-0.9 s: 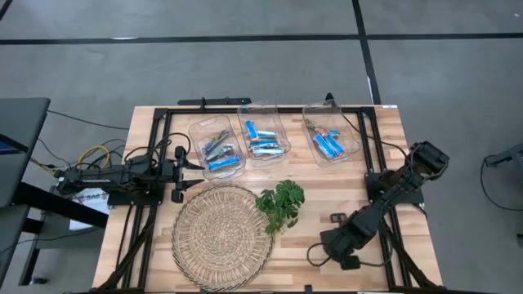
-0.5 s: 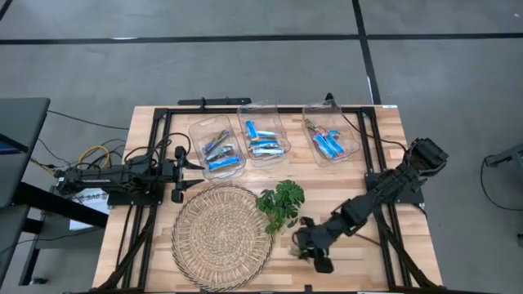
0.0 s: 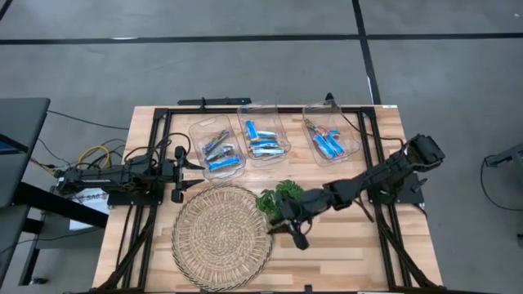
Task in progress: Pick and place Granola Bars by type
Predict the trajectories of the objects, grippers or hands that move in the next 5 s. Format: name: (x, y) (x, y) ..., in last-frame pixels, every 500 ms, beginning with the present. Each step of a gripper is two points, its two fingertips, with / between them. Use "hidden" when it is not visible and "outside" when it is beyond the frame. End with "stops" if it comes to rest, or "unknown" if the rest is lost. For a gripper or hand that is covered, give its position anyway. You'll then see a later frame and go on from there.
blue granola bar: (275, 224) (260, 161) (261, 152) (262, 144) (261, 136) stops
robot's right gripper: (267, 234)/(266, 230) (251, 163)/(252, 160) (266, 128)/(268, 125) (261, 132)/(262, 127) (261, 145)/(265, 133) (291, 198)/(291, 185) (318, 214)/(312, 201) (326, 215)/(319, 203) (330, 206)/(325, 193) stops

